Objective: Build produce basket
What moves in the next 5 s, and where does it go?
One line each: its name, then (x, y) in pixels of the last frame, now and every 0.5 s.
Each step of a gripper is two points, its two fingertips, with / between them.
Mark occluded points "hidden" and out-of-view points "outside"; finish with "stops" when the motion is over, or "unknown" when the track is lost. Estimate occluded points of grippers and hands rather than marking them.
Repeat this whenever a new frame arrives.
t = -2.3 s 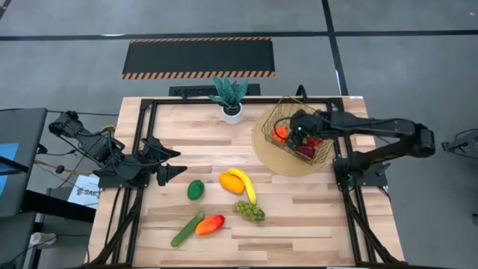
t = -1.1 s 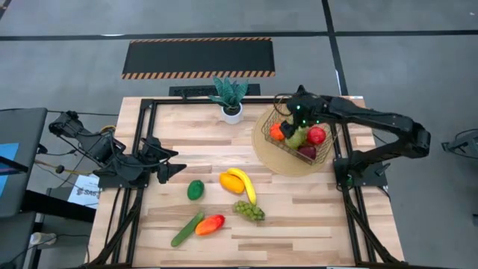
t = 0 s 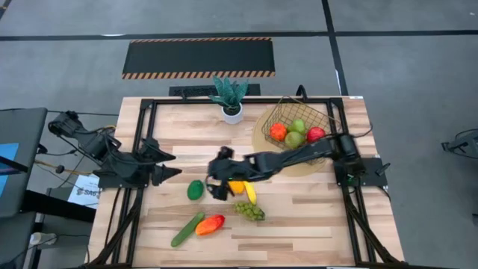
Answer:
dark green avocado: (196, 190) (196, 190) (196, 190) (198, 188) hidden (245, 134) (277, 118) (286, 117) (287, 119) hidden (287, 120)
robot's left gripper: (175, 158)/(181, 170) (170, 151)/(173, 162) (169, 151)/(173, 162) (169, 150)/(173, 161) (169, 149)/(173, 160) (169, 146)/(174, 156) (167, 139)/(173, 149) (166, 137)/(173, 145) (165, 137)/(173, 145) (165, 137)/(173, 146) (166, 140)/(173, 149)
robot's right gripper: (205, 186)/(210, 165) (185, 196)/(183, 176) (195, 200)/(190, 182) (202, 198)/(197, 182) (203, 186)/(201, 171) (248, 135)/(250, 119) (278, 120)/(283, 107) (280, 123)/(286, 112) (280, 122)/(290, 109) (264, 134)/(272, 119) (235, 174)/(244, 157)

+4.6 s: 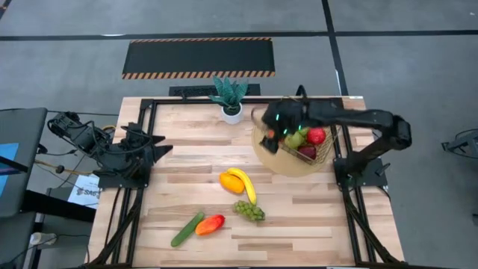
yellow-orange mango: (232, 182) (232, 182) (233, 176) (235, 162) (249, 143) (299, 120) (309, 138) (306, 144) (303, 147) stops
robot's right gripper: (259, 144)/(268, 128) (229, 178)/(237, 160) (226, 188)/(234, 172) (229, 185)/(234, 174) (243, 148)/(249, 136) (301, 126)/(309, 115) (303, 144)/(308, 133) (302, 152)/(306, 140) (297, 145)/(304, 131) (268, 156)/(274, 142) (230, 204)/(232, 184)

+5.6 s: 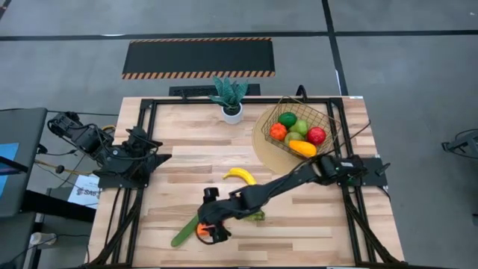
red-orange mango: (210, 225) (212, 224) (226, 192) (258, 161) (297, 143) (313, 137) stops
robot's right gripper: (203, 231)/(200, 211) (215, 234)/(213, 216) (221, 213)/(220, 198) (273, 145)/(278, 130) (305, 140)/(312, 130) (306, 141)/(313, 131) (305, 142)/(315, 130) (273, 142)/(282, 131) (251, 178)/(261, 166) (249, 184)/(258, 172) (250, 188)/(258, 177)

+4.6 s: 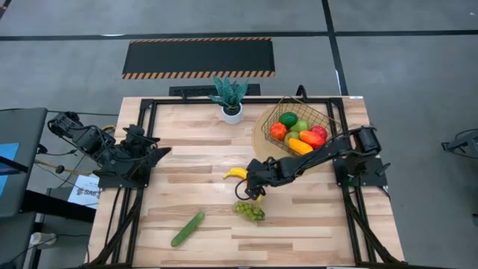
yellow banana: (247, 181) (247, 182) (247, 182) (247, 182) (249, 182) (259, 152) (295, 128) (310, 119) stops
robot's right gripper: (248, 185)/(258, 173) (250, 186)/(257, 176) (252, 170)/(253, 167) (244, 187)/(249, 174) (250, 182)/(252, 177) (260, 156)/(263, 151) (301, 120)/(306, 115) (311, 122)/(317, 118) (311, 123)/(318, 119) (309, 118)/(318, 111) (251, 145)/(253, 134)

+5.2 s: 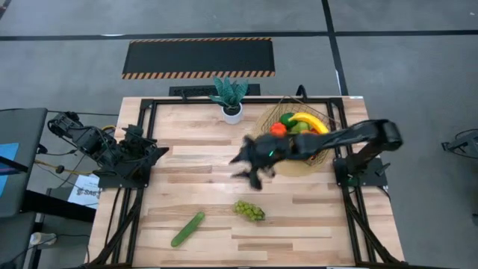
green cucumber: (187, 229) (187, 229) (187, 229) (189, 228) (190, 213) (211, 172) (269, 128) (286, 119) (287, 123) (289, 127) (289, 129)
robot's right gripper: (232, 174)/(231, 161) (196, 219)/(191, 205) (189, 234)/(183, 222) (197, 230)/(192, 219) (196, 225)/(195, 220) (222, 161)/(220, 155) (286, 119)/(286, 114) (295, 127)/(295, 120) (292, 133)/(291, 126) (293, 131)/(291, 120) (283, 129)/(285, 117)

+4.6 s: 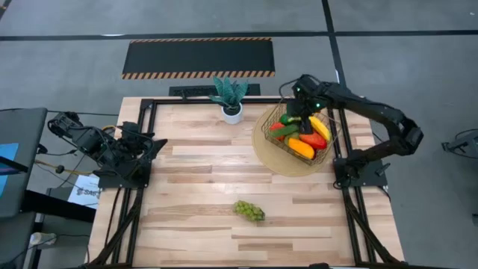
bunch of green grapes: (249, 211) (249, 211) (249, 211) (249, 211) (250, 211) (252, 211) (253, 211) (253, 211) (254, 212) (257, 193) hidden
robot's right gripper: (292, 126)/(291, 114) (280, 142)/(281, 131) (261, 187)/(264, 174) (246, 210)/(250, 197) (247, 214)/(251, 201) (265, 228)/(268, 214) (265, 224)/(267, 210) (267, 225)/(268, 214) (266, 220)/(266, 219) (261, 208)/(261, 208) (281, 141)/(281, 141)

